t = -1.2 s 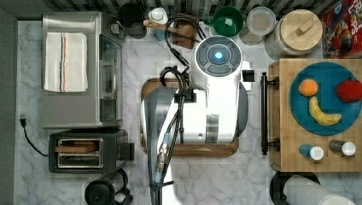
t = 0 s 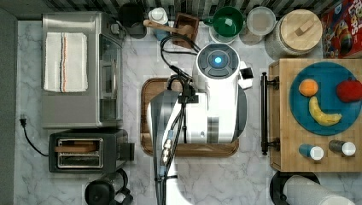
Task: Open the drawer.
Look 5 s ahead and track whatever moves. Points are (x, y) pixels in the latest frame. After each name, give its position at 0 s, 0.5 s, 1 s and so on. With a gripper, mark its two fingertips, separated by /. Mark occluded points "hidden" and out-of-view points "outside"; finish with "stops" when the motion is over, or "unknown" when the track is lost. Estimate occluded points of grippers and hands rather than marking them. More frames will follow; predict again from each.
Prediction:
gripper: (222, 105)/(197, 93) (236, 101)/(208, 97) (255, 91)/(227, 91) (278, 93)/(249, 91) (283, 96)/(256, 94) (271, 103)/(247, 103) (276, 104)/(252, 104) (275, 101)/(250, 101) (270, 104)/(246, 102) (269, 105)/(246, 102) (265, 105)/(242, 101)

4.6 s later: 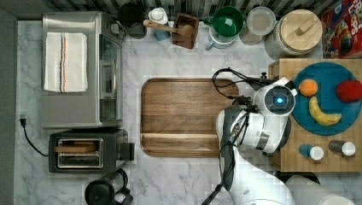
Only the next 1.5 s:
wooden drawer with black handle: (308, 114) (301, 114) (286, 115) (269, 115)
gripper: (269, 105)/(246, 102) (262, 105)/(239, 101) (242, 105)/(219, 102) (222, 106)/(200, 104)

